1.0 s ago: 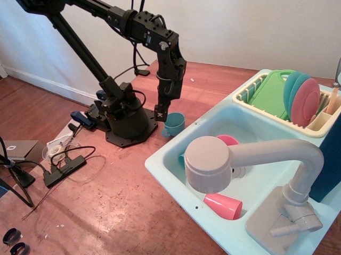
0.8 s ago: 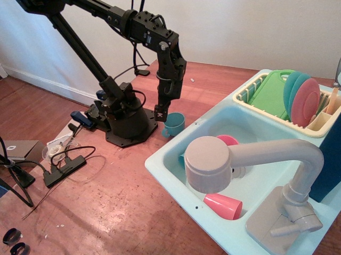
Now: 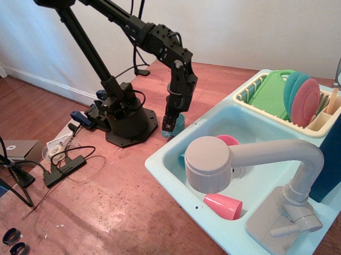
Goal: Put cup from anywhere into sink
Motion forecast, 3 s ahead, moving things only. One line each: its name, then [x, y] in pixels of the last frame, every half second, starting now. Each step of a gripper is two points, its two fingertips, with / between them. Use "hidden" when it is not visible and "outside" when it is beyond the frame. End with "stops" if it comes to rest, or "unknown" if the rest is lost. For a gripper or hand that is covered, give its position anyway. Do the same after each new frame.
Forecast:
teal cup with handle: [174, 124] [172, 125] [169, 123] [168, 109] [166, 69] [207, 89] [223, 101]
black robot gripper: [168, 130]/[176, 114] [166, 137]/[175, 122] [168, 135]/[173, 127] [167, 121]/[172, 113] [165, 80]/[169, 72] [204, 102]/[209, 92] [219, 115]/[225, 105]

